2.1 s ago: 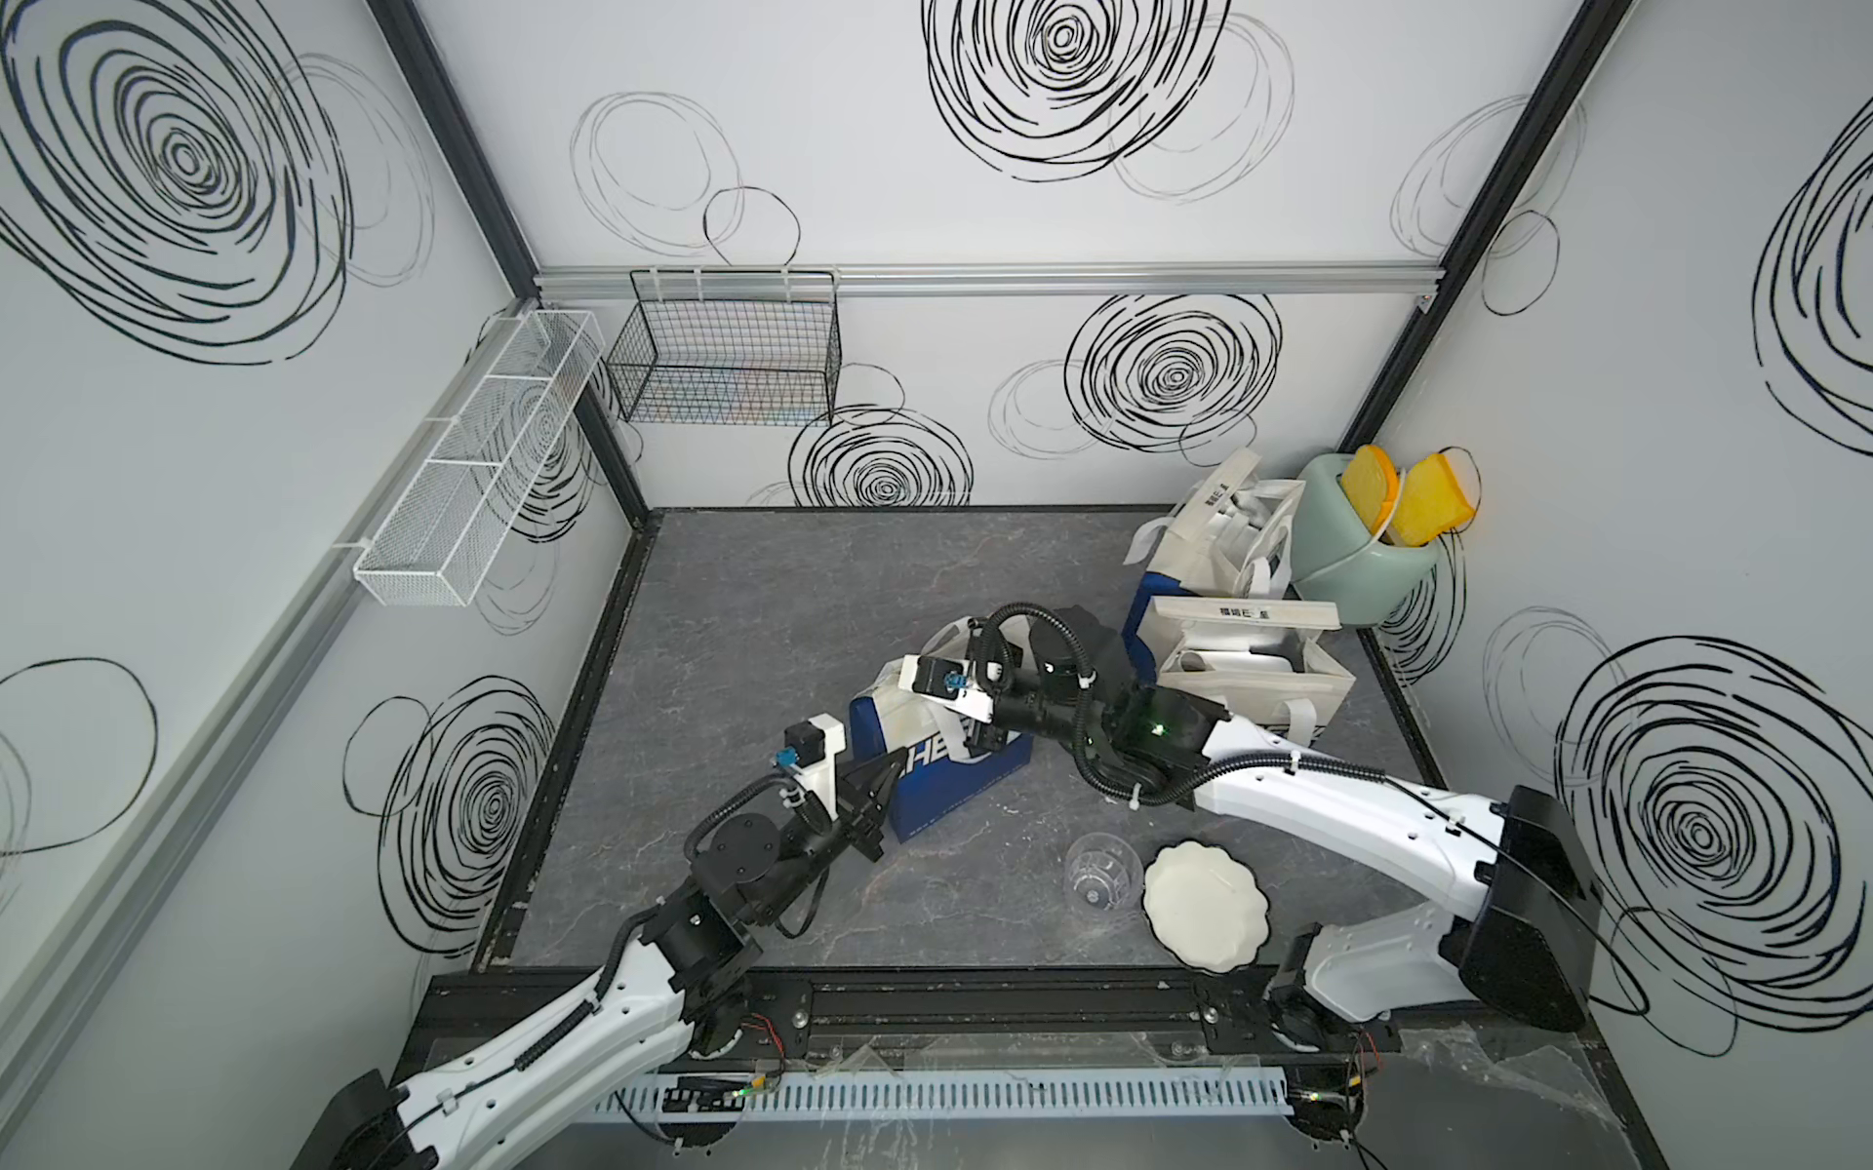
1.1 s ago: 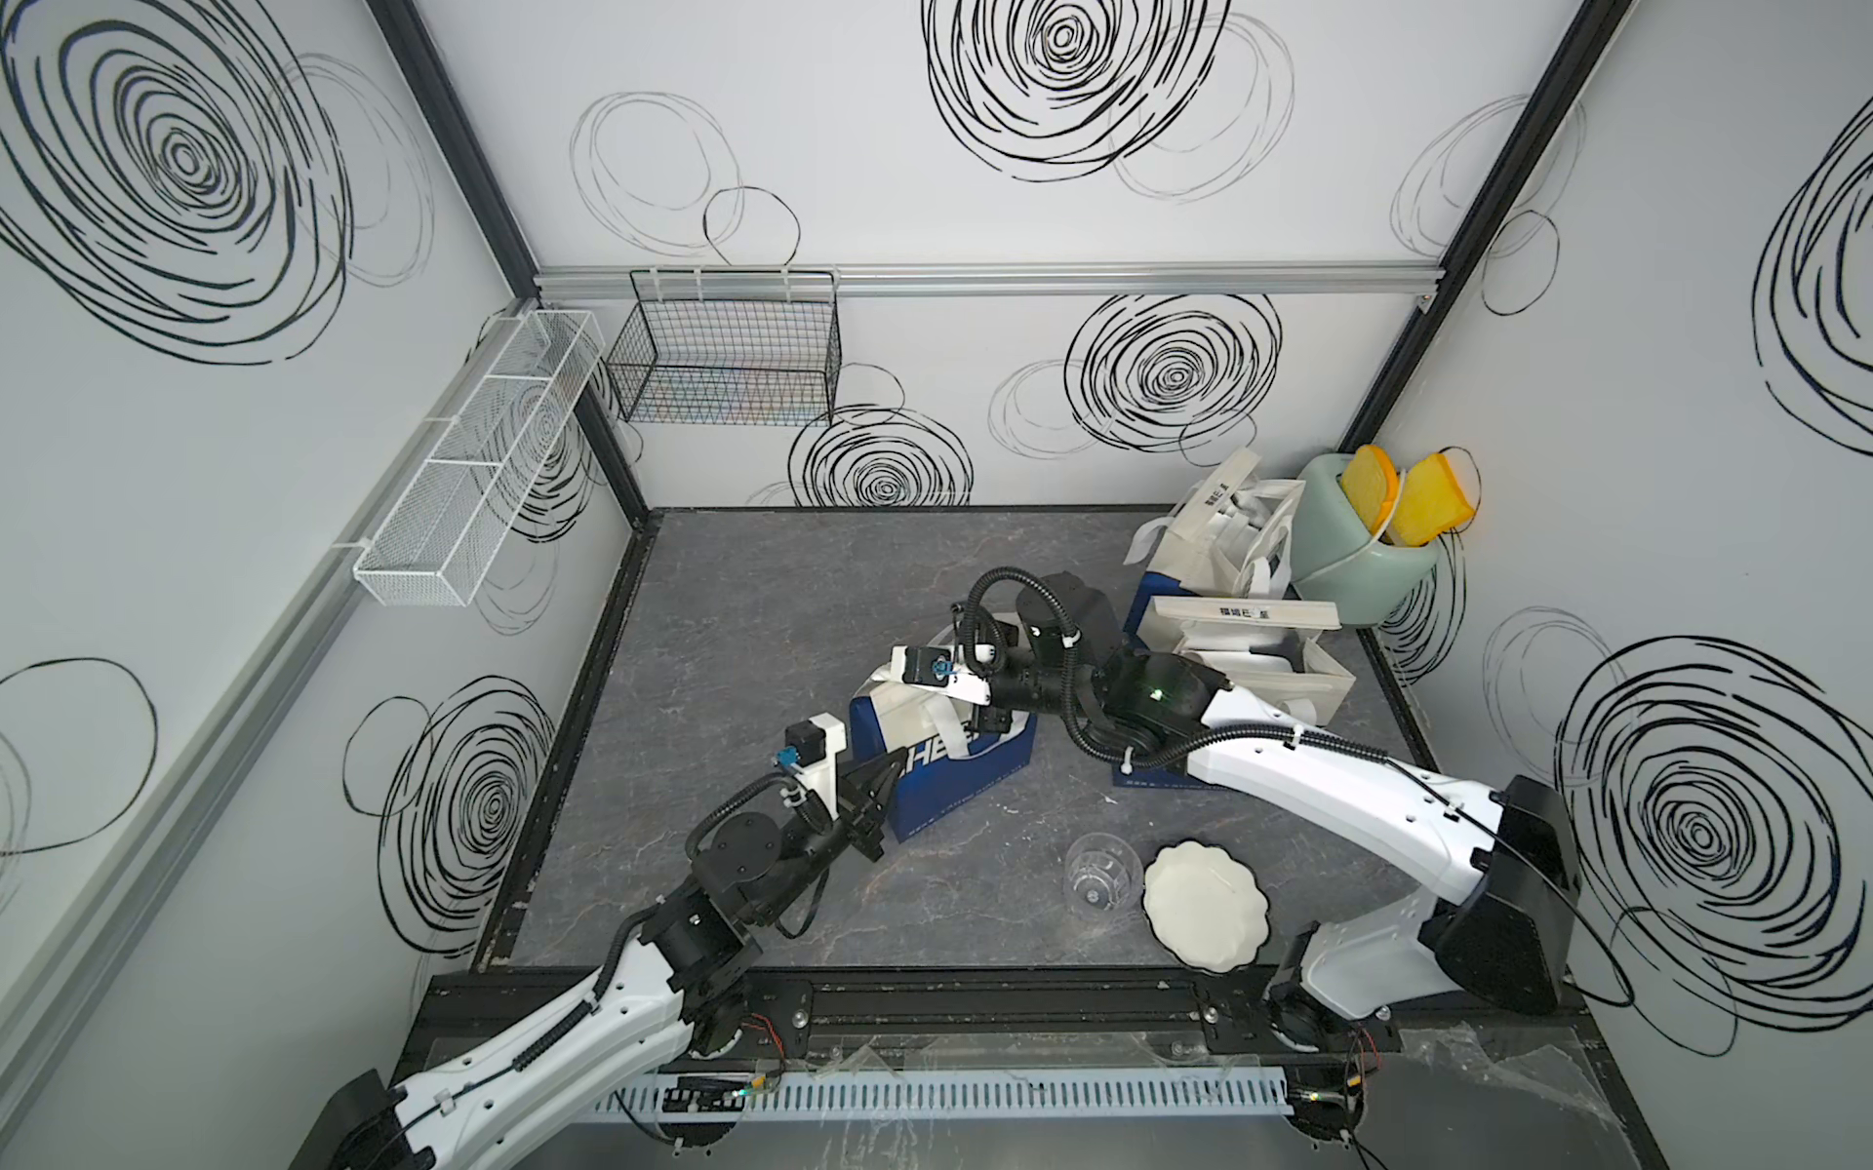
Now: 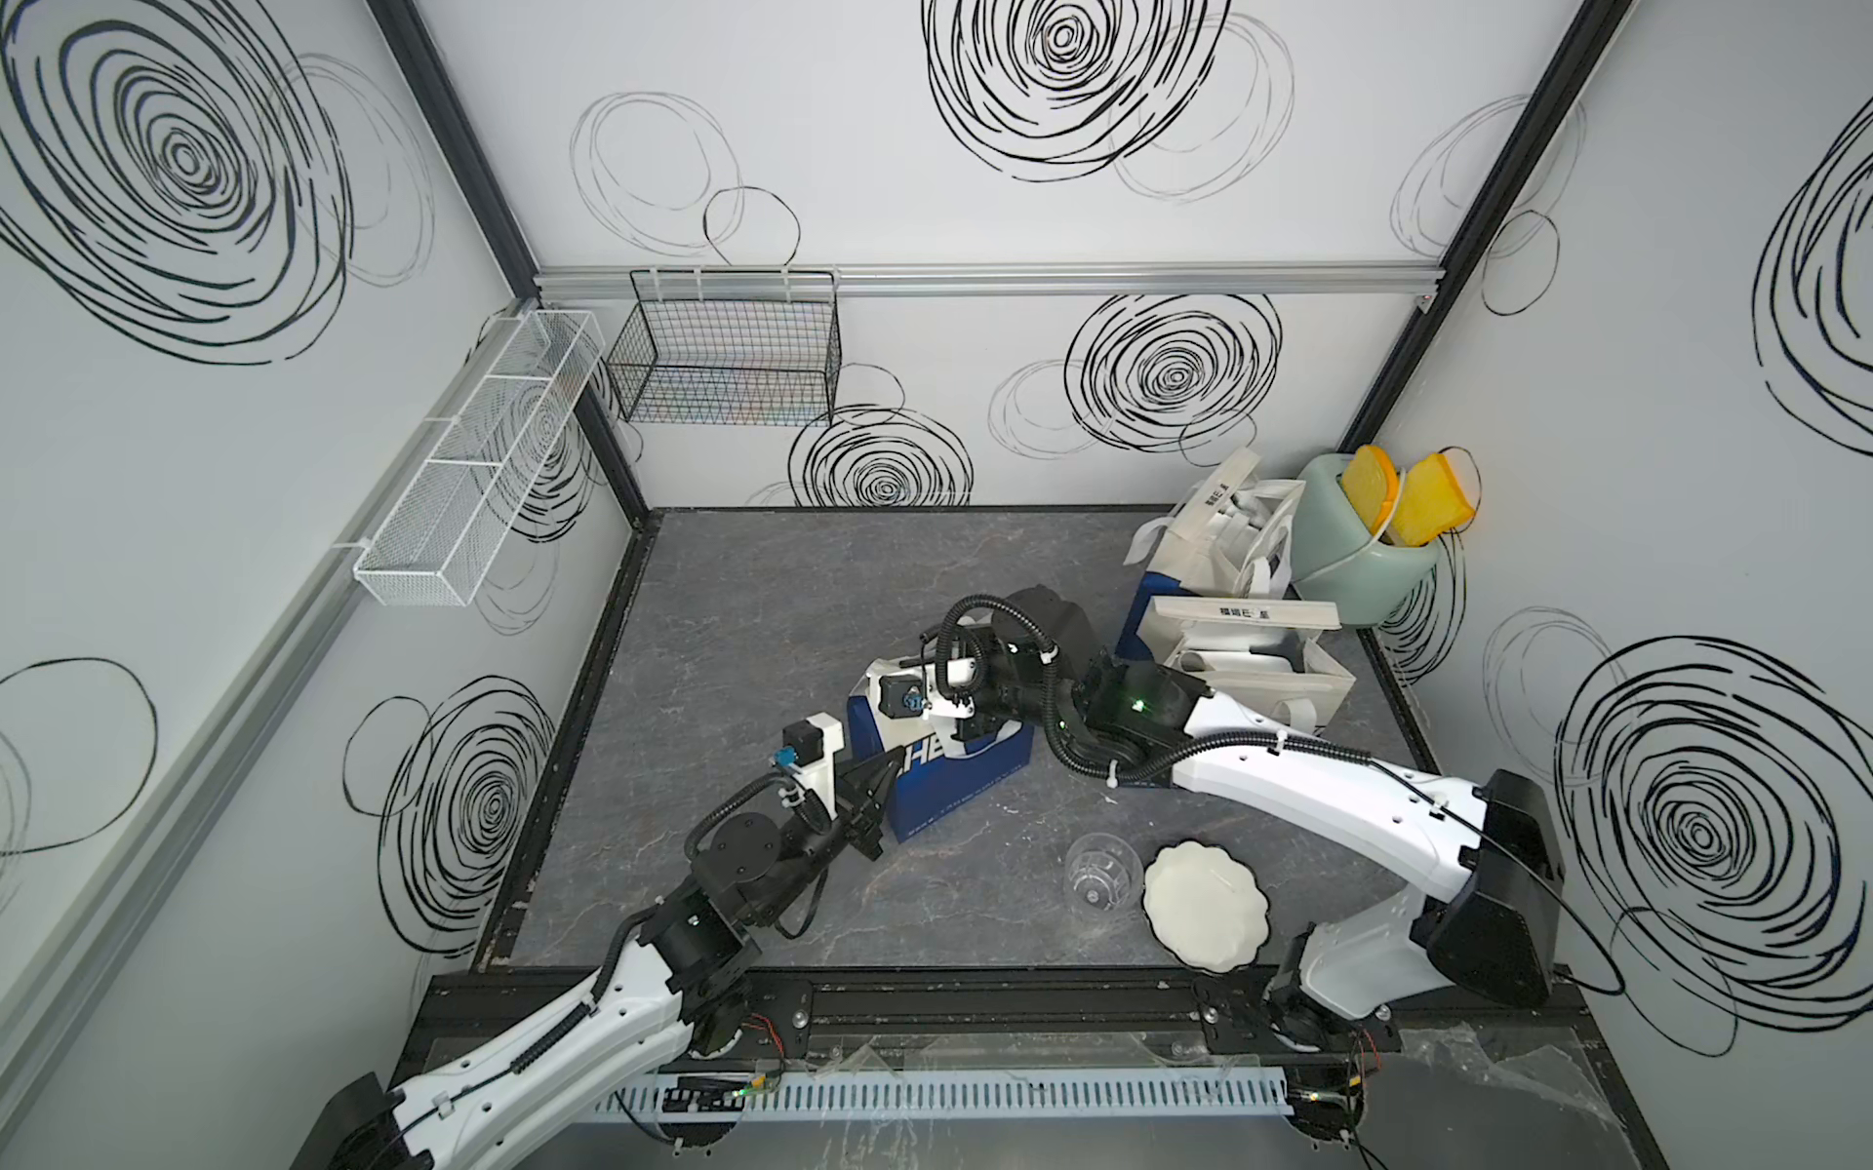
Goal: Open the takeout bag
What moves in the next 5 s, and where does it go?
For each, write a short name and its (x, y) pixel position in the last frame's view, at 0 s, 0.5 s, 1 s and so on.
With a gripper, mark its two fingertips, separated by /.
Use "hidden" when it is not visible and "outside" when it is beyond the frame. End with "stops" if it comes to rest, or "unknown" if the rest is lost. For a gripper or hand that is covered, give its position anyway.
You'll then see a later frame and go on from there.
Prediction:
robot's right gripper: (908, 661)/(908, 661) (913, 631)/(913, 631) (934, 638)/(937, 621) (960, 691)/(963, 661) (953, 698)/(954, 665) (946, 685)/(949, 654) (944, 681)/(945, 668) (943, 678)/(943, 678) (948, 676)/(948, 676) stops

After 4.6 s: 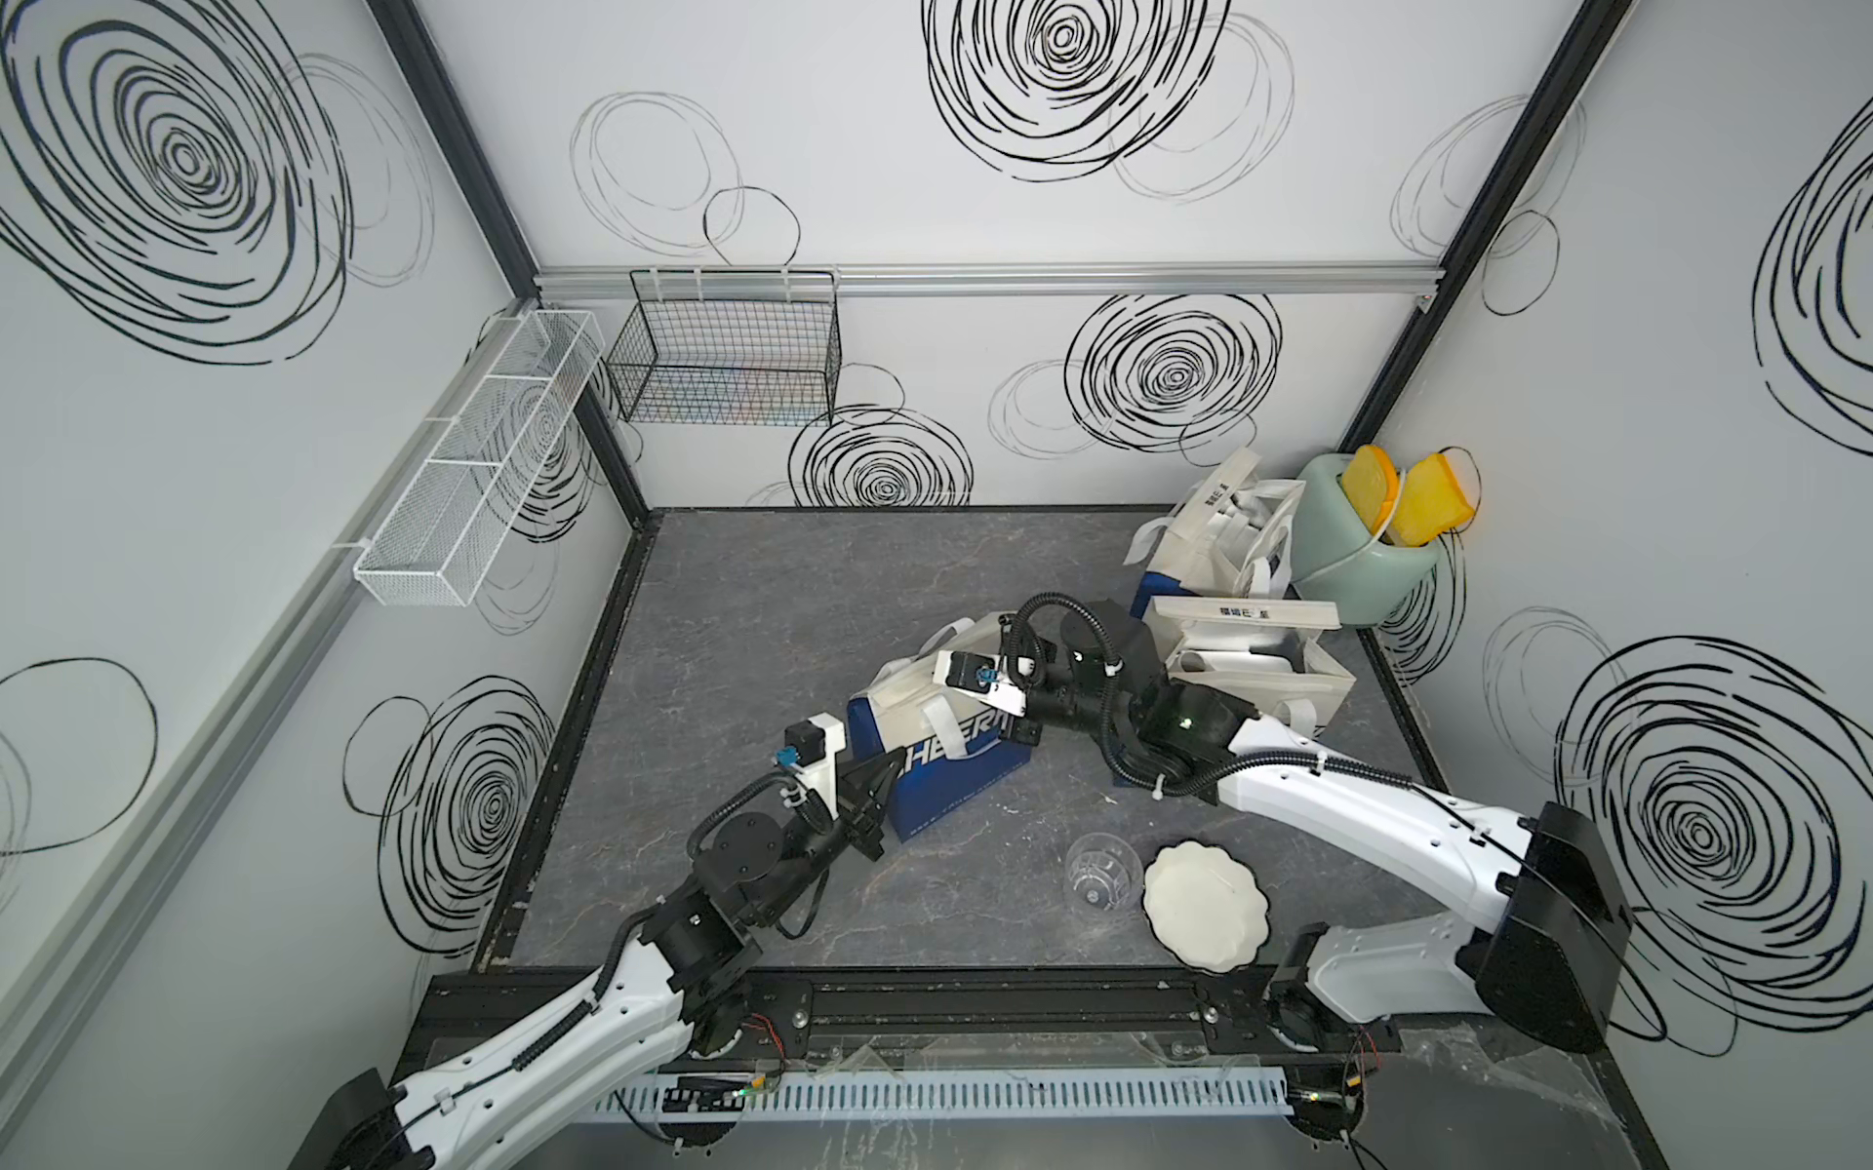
robot's right gripper: (949, 672)/(949, 671) (946, 651)/(947, 650) (943, 680)/(950, 643) (904, 750)/(903, 706) (907, 715)/(911, 674) (905, 700)/(911, 666) (891, 713)/(899, 671) (888, 698)/(895, 669) (890, 694)/(890, 693) (904, 677)/(904, 676) (920, 654)/(920, 653)

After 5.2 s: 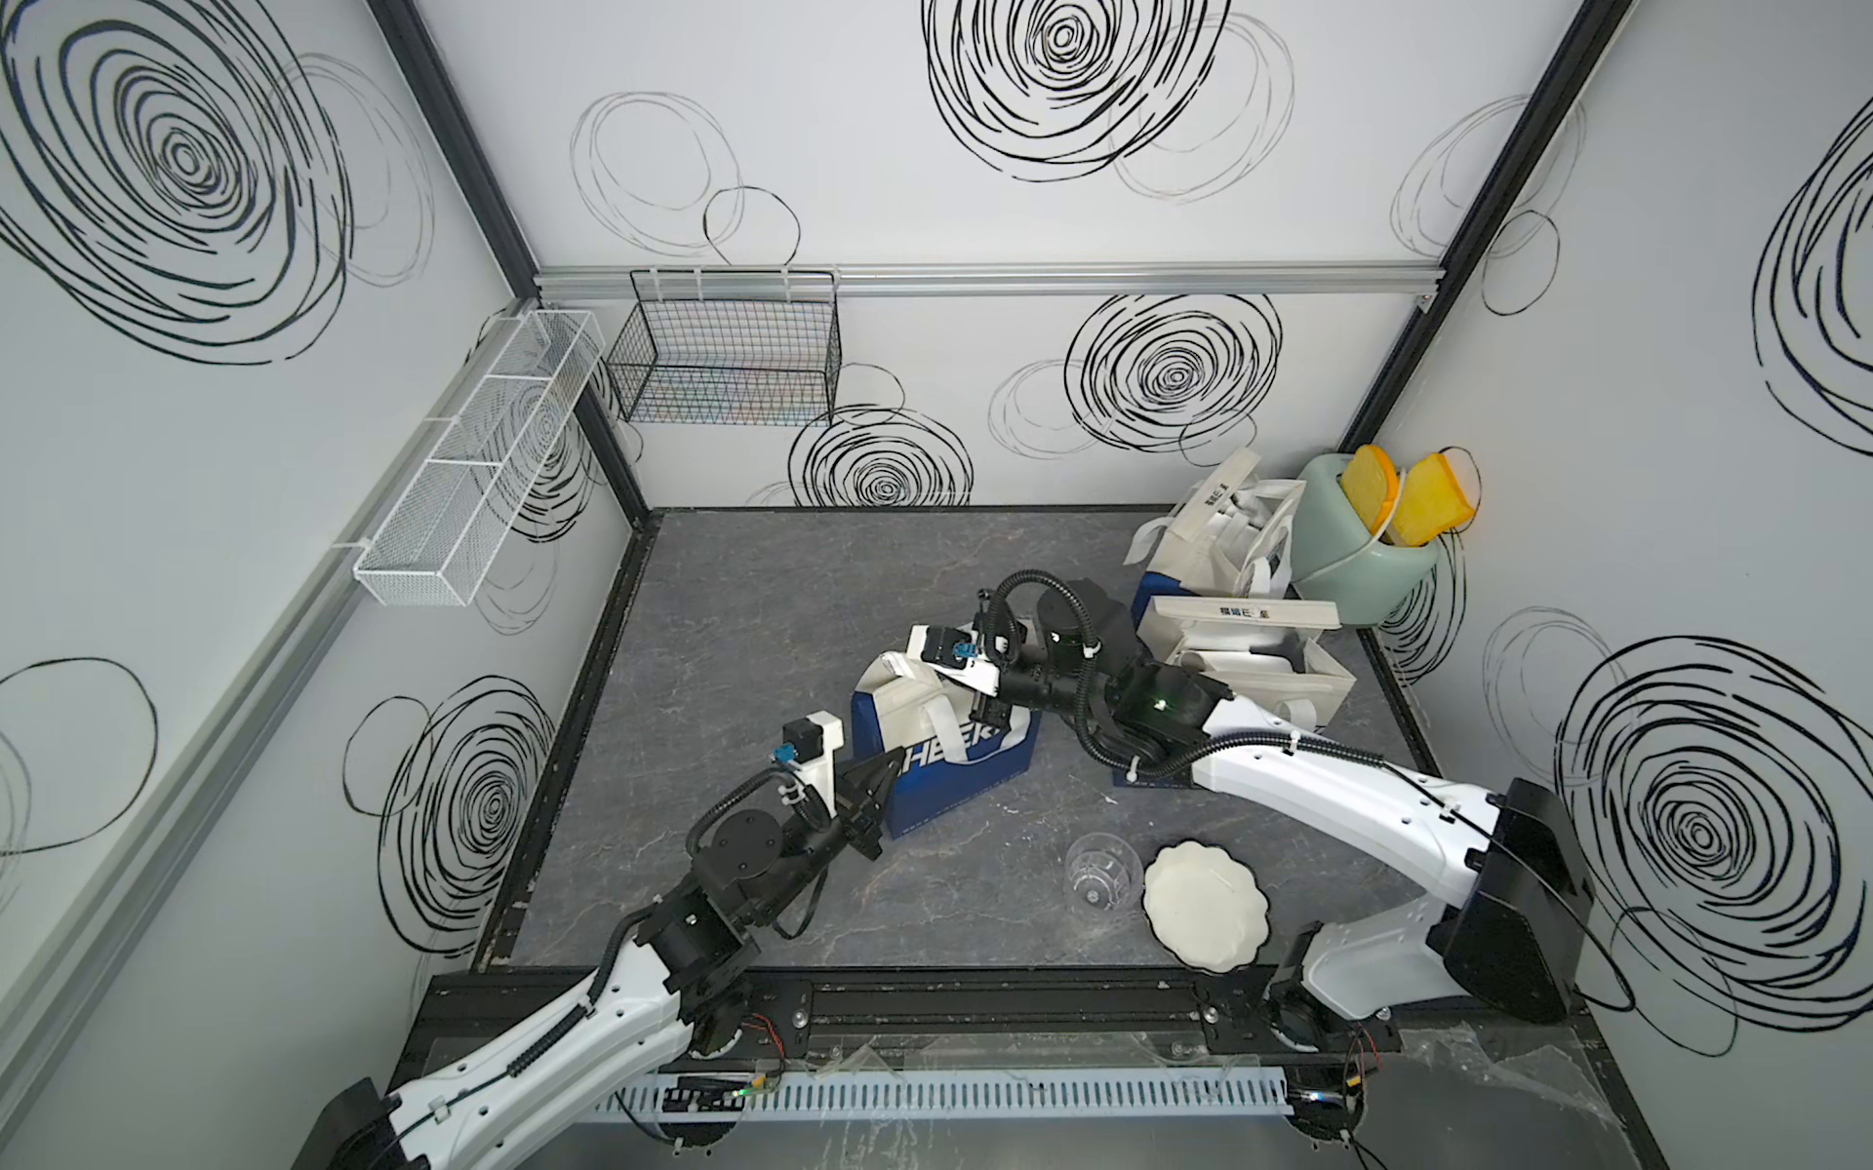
robot's right gripper: (917, 653)/(917, 653) (910, 649)/(910, 648) (907, 643)/(907, 642) (906, 638)/(906, 637) (906, 589)/(906, 589) (940, 641)/(944, 609) (961, 697)/(965, 656) (938, 694)/(942, 653) (940, 676)/(943, 655) stops

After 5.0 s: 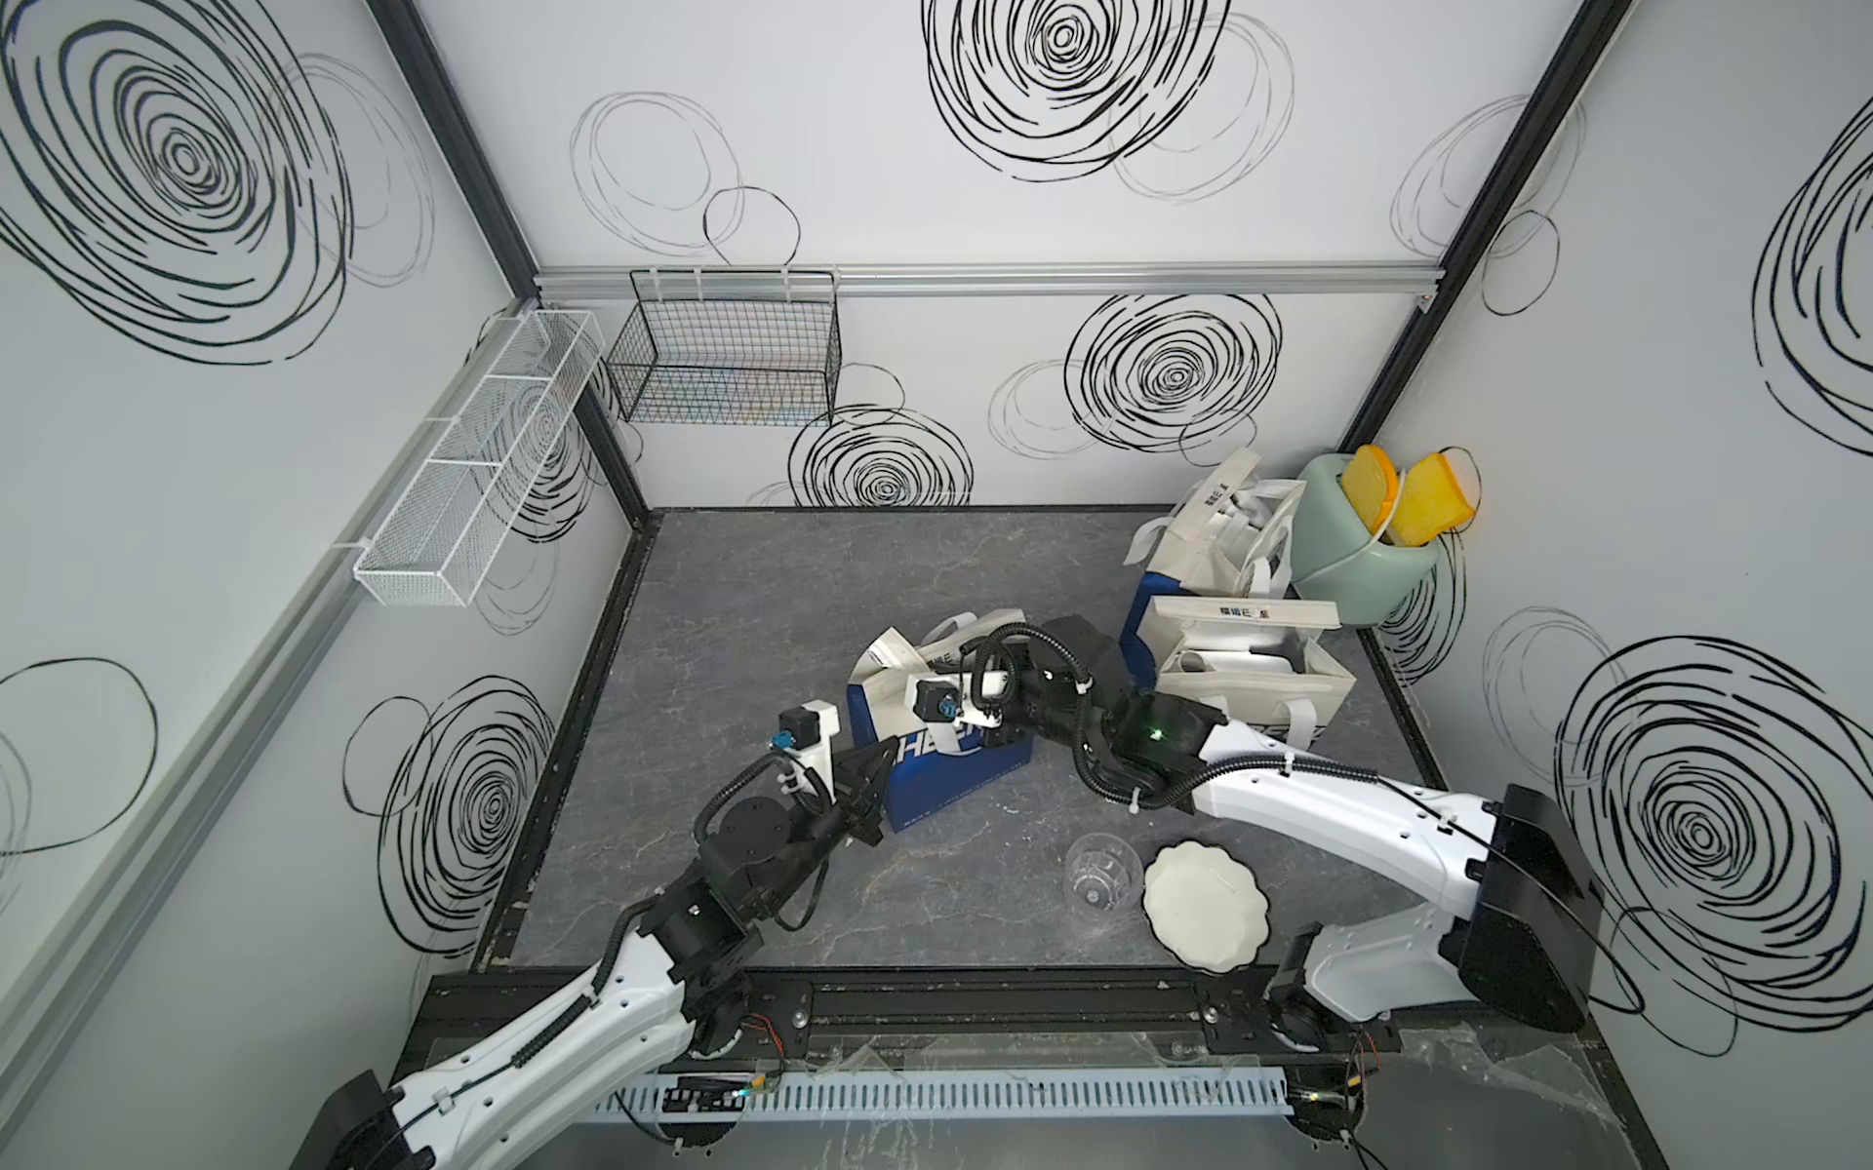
robot's right gripper: (940, 665)/(940, 664) (937, 661)/(937, 660) (933, 653)/(933, 653) (932, 648)/(932, 648) (945, 570)/(945, 569) (960, 632)/(973, 592) (940, 706)/(941, 668) (939, 688)/(940, 663) (933, 684)/(934, 661) (925, 673)/(926, 662) (926, 663)/(926, 662)

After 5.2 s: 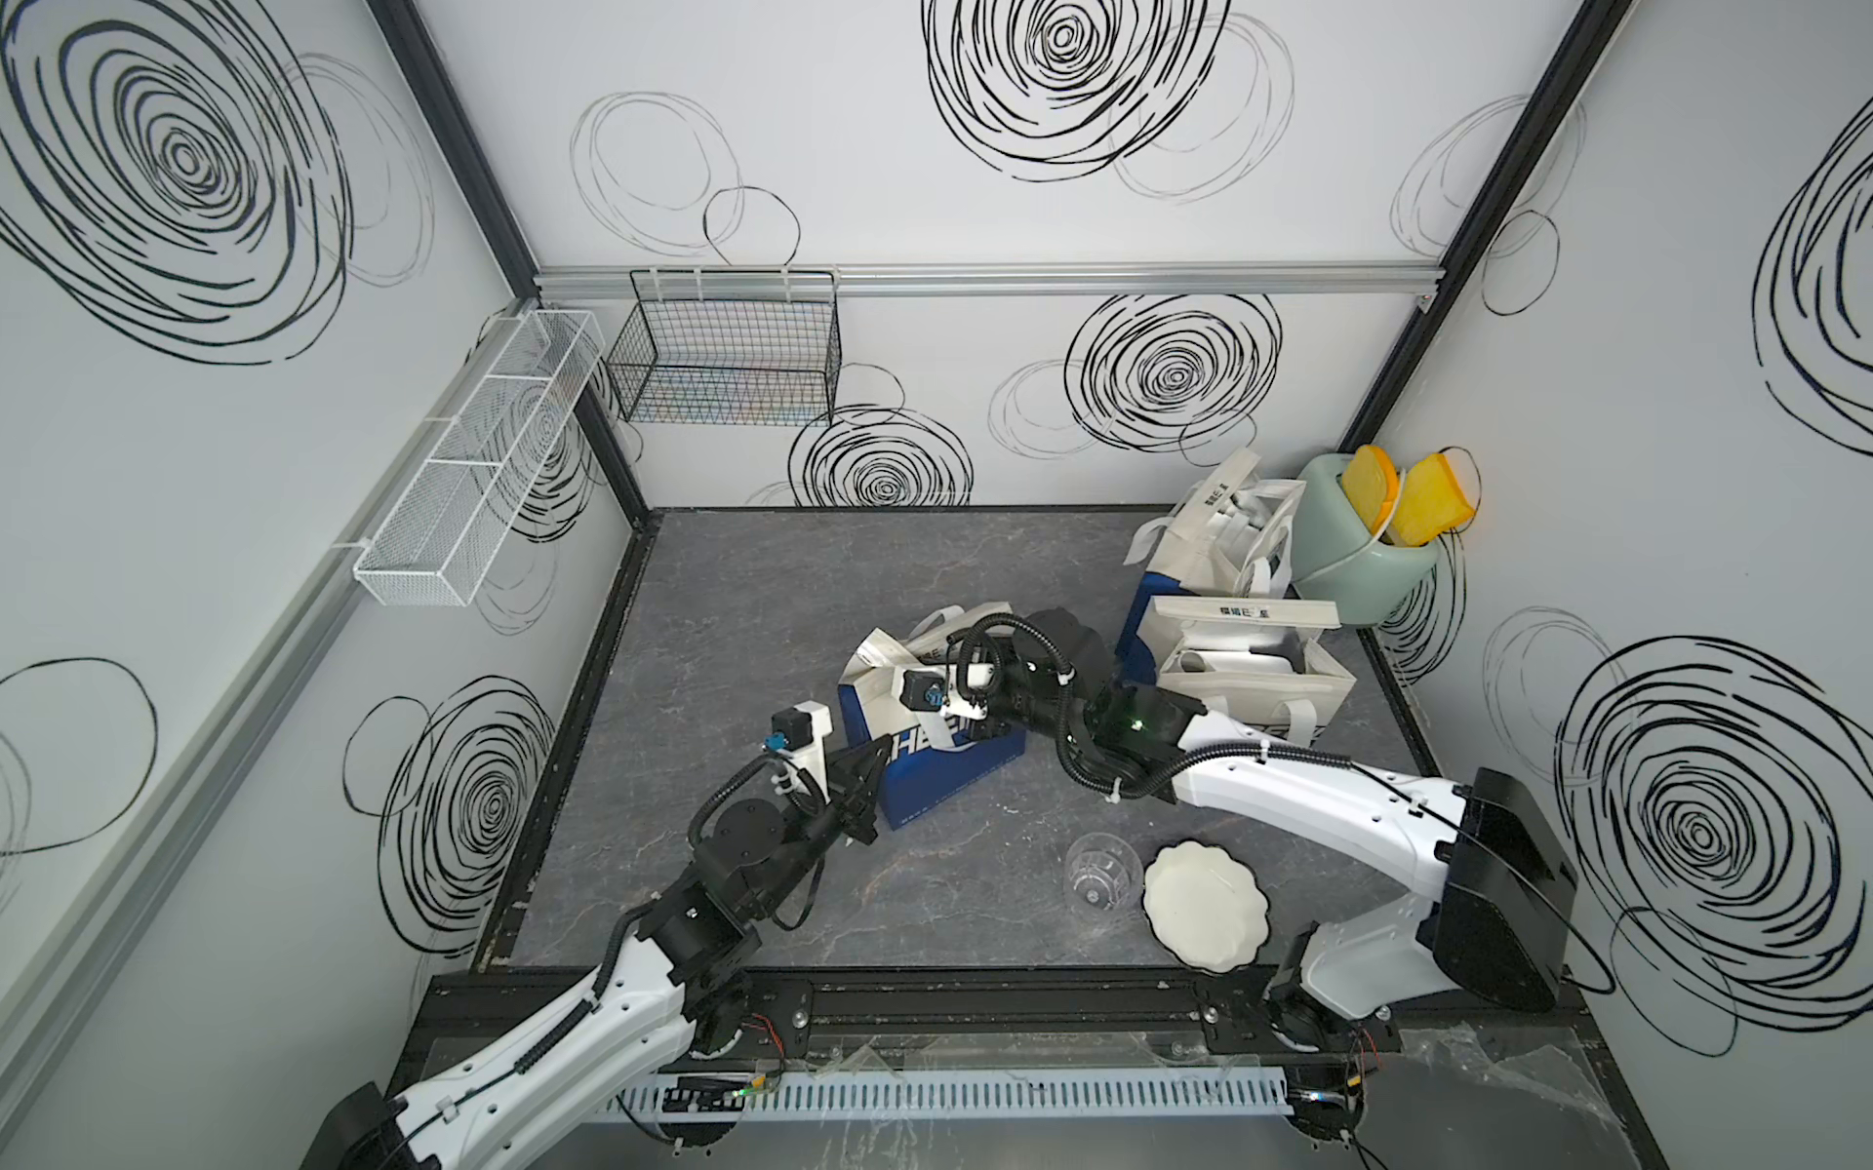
robot's right gripper: (926, 660)/(927, 659) (928, 648)/(928, 647) (932, 632)/(932, 631) (936, 627)/(936, 626) (935, 629)/(935, 629) (935, 641)/(935, 595) (961, 645)/(967, 599) (956, 663)/(960, 624) (954, 657)/(956, 637) stops

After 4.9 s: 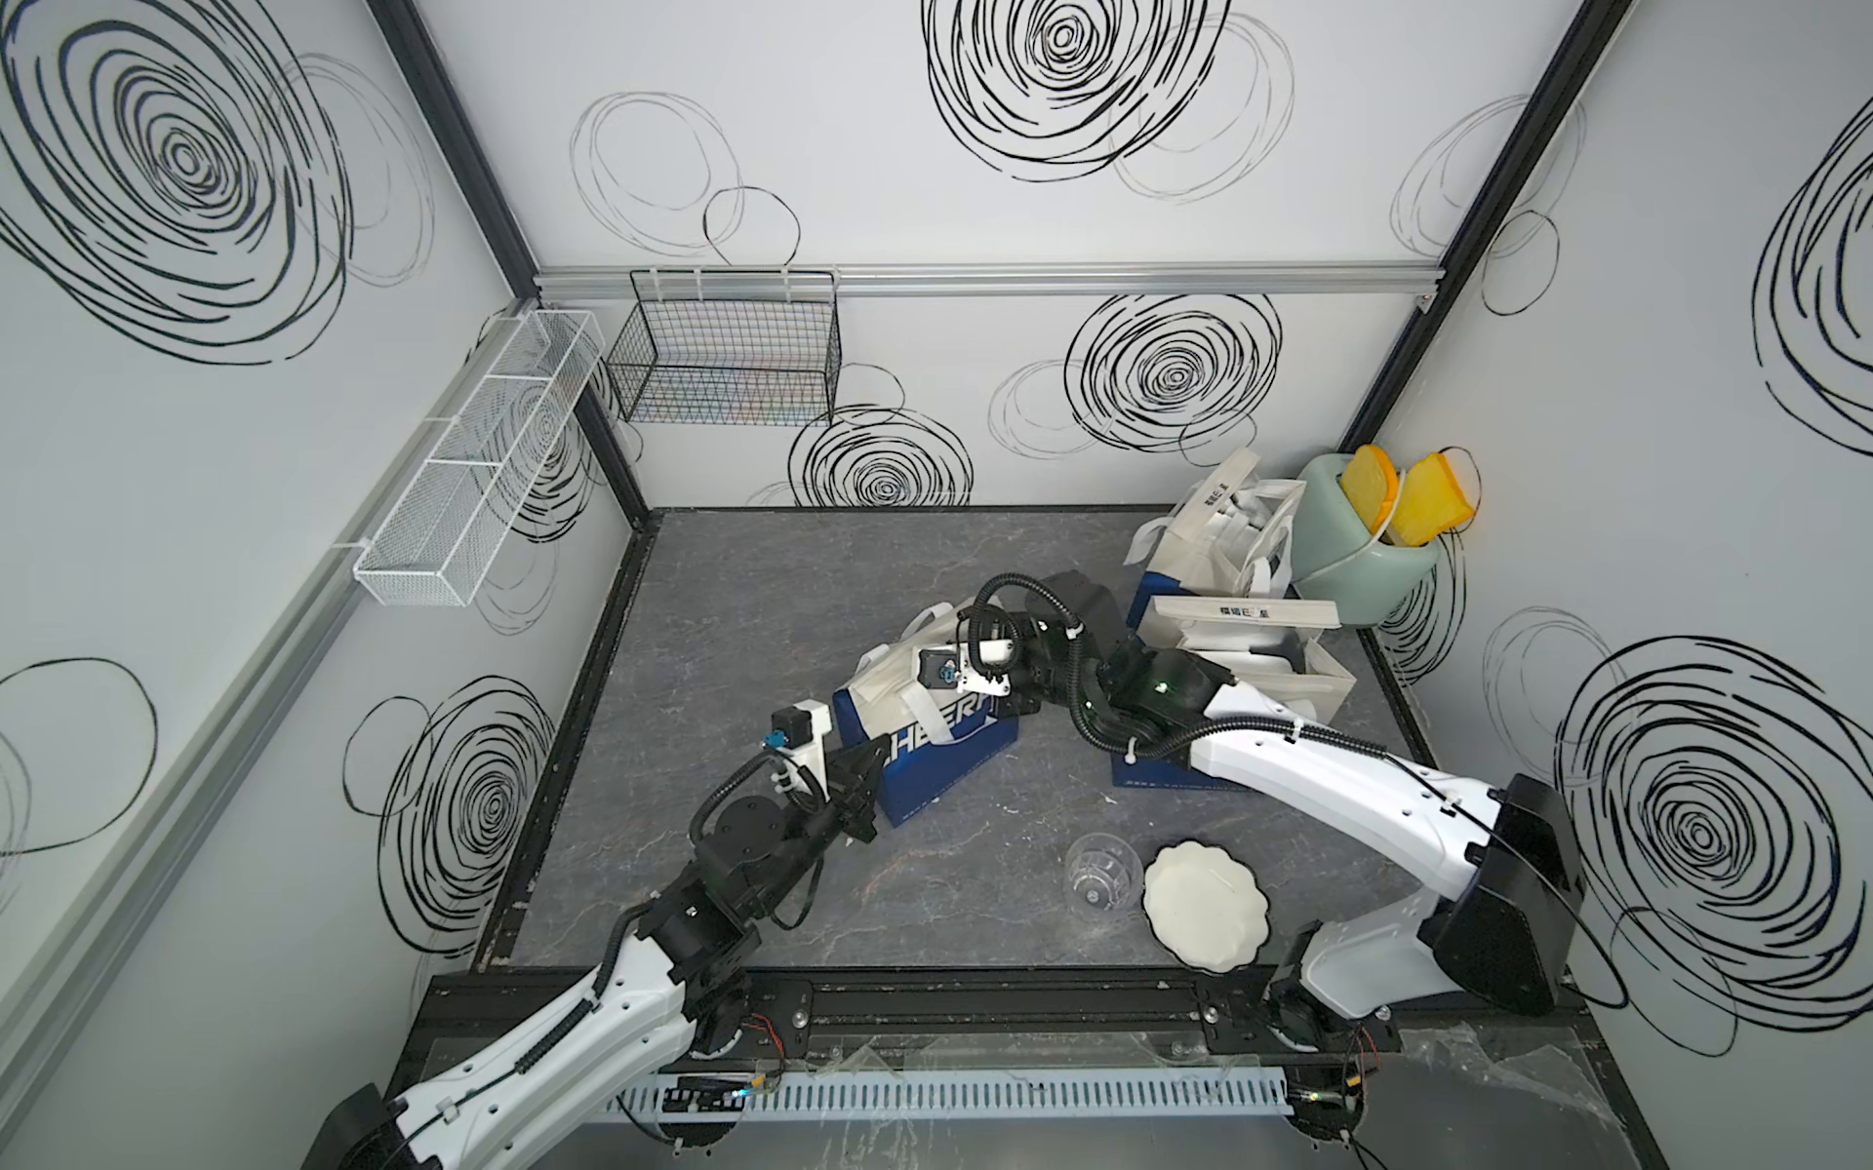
robot's right gripper: (954, 644)/(955, 643) (955, 640)/(955, 639) (956, 634)/(956, 633) (958, 611)/(958, 611) (958, 611)/(958, 610) (956, 614)/(956, 614) (979, 611)/(982, 572) (1027, 659)/(1030, 624) (1008, 652)/(1010, 613) (992, 647)/(993, 611) (990, 637)/(990, 623)

